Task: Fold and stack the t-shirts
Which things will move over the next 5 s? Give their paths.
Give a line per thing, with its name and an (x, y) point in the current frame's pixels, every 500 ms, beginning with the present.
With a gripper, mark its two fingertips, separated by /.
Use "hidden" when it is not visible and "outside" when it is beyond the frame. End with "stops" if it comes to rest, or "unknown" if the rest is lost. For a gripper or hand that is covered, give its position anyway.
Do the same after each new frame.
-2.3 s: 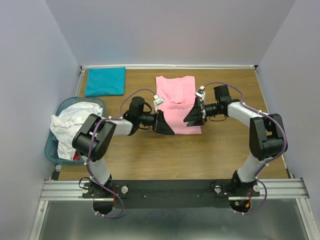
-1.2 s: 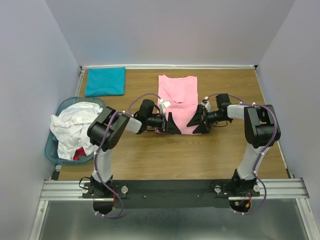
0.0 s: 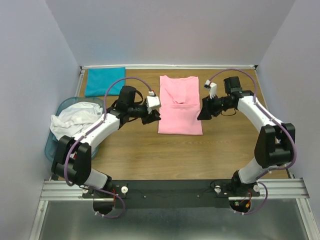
pink t-shirt: (179, 106) (179, 106) (179, 106) (179, 105) (180, 102) (181, 125) (181, 134) (177, 135) (174, 142) stops
robot's left gripper: (161, 116)/(162, 119) (165, 132)/(164, 136) (165, 132)/(164, 136) (165, 133)/(165, 133) (164, 113)/(164, 113) (164, 142)/(164, 142) (163, 127)/(163, 127) (160, 128)/(160, 128) (158, 132)/(158, 135) (173, 131)/(172, 136) (174, 136)/(173, 142)
robot's right gripper: (198, 119)/(202, 116) (195, 134)/(197, 129) (198, 137)/(200, 131) (199, 132)/(199, 132) (199, 117)/(199, 117) (207, 134)/(207, 134) (204, 135)/(204, 135) (197, 132)/(197, 132) (196, 139)/(198, 136) (182, 118)/(184, 118) (175, 120)/(176, 120)

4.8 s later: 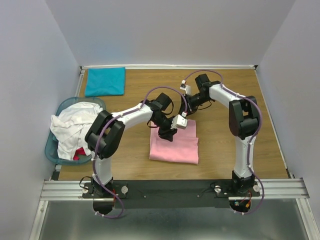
pink t-shirt: (174, 142) (174, 142) (174, 143) (174, 143) (174, 142) (173, 141) (175, 143) (176, 147) (175, 152) (175, 154) (176, 150)
robot's left gripper: (174, 136)/(173, 141) (174, 138)/(174, 142) (175, 135)/(174, 141) (174, 138)/(173, 142) (174, 136)/(174, 136) (174, 124)/(174, 124) (172, 138)/(172, 138) (174, 144)/(174, 144) (172, 150)/(172, 150) (173, 150)/(173, 150) (177, 136)/(177, 136)
robot's right gripper: (177, 118)/(179, 118) (173, 128)/(174, 129) (173, 131)/(174, 131) (173, 132)/(174, 132) (174, 133)/(174, 133) (174, 134)/(175, 134) (175, 130)/(176, 130) (176, 125)/(177, 124) (177, 130)/(178, 129) (175, 139)/(175, 139) (175, 141)/(176, 141)

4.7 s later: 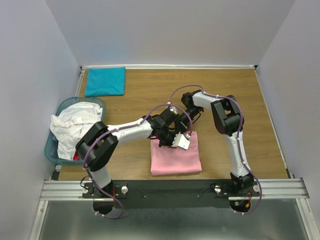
pink t-shirt: (175, 154) (176, 148) (175, 147) (176, 146) (178, 143) stops
robot's left gripper: (174, 148)/(174, 148) (176, 129)/(176, 129) (174, 129)/(174, 129) (173, 131)/(173, 131) (174, 131)/(174, 131) (174, 131)/(174, 131) (160, 107)/(161, 111) (156, 127)/(158, 129) (155, 125)/(157, 127) (151, 124)/(154, 126) (153, 125)/(155, 126)
robot's right gripper: (175, 139)/(175, 139) (175, 142)/(176, 142) (175, 141)/(176, 141) (175, 136)/(176, 136) (176, 132)/(177, 130) (172, 123)/(176, 120) (191, 106)/(197, 105) (190, 122)/(195, 123) (191, 121)/(193, 121) stops

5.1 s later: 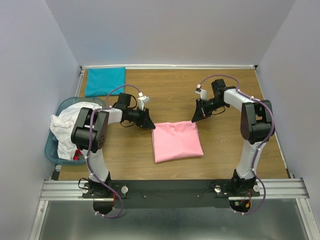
pink t-shirt: (177, 141) (177, 141) (174, 139) (171, 133) (170, 131) (171, 128) (171, 124) (172, 124) (172, 124) (171, 123) (169, 123)
robot's left gripper: (153, 125)/(156, 127) (155, 126)/(155, 126) (150, 126)/(150, 126) (150, 116)/(150, 116) (153, 107)/(158, 114) (159, 118)/(164, 118) (156, 110)/(162, 111) (163, 128)/(168, 127) (162, 128)/(167, 129) (165, 140)/(170, 140) (160, 138)/(164, 138)
robot's right gripper: (192, 121)/(192, 121) (192, 121)/(192, 121) (193, 119)/(193, 119) (192, 116)/(193, 116) (186, 102)/(194, 102) (177, 114)/(184, 117) (179, 103)/(185, 108) (175, 123)/(181, 132) (178, 119)/(183, 126) (173, 132)/(179, 140) (177, 134)/(182, 141)

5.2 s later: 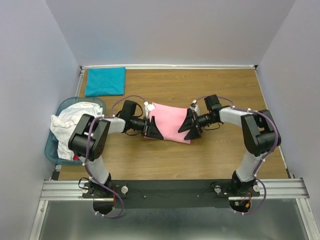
pink t-shirt: (169, 123) (169, 122) (170, 121) (170, 121) (170, 119) (168, 118) stops
robot's left gripper: (160, 137)/(164, 138) (178, 135)/(182, 137) (178, 131)/(183, 132) (163, 105)/(168, 105) (156, 102)/(162, 101) (127, 61)/(140, 67) (105, 74)/(120, 76) (108, 86)/(121, 87) (112, 95)/(125, 95) (125, 109)/(135, 105) (137, 118)/(145, 112)
robot's right gripper: (178, 131)/(184, 138) (189, 116)/(193, 123) (188, 116)/(193, 123) (183, 103)/(190, 110) (183, 97)/(191, 102) (164, 91)/(176, 87) (143, 135)/(149, 127) (143, 134)/(147, 128) (146, 134)/(146, 134) (149, 130)/(149, 130) (148, 123)/(148, 123)

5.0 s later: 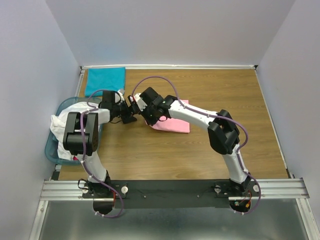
pink t-shirt: (169, 116) (165, 117) (165, 117) (157, 102) (146, 87) (128, 74) (121, 71) (121, 71) (114, 69) (110, 73) (106, 77)
robot's left gripper: (137, 118)/(145, 112) (147, 116)/(153, 110) (149, 113)/(153, 109) (150, 102)/(150, 102) (143, 76)/(143, 76) (127, 63)/(127, 63) (118, 60)/(118, 60) (119, 60)/(119, 60) (108, 55)/(108, 55) (106, 67)/(106, 67) (95, 66)/(99, 67)
robot's right gripper: (148, 123)/(148, 123) (143, 118)/(143, 118) (143, 120)/(143, 120) (143, 121)/(153, 112) (164, 108)/(177, 100) (167, 111)/(180, 103) stops

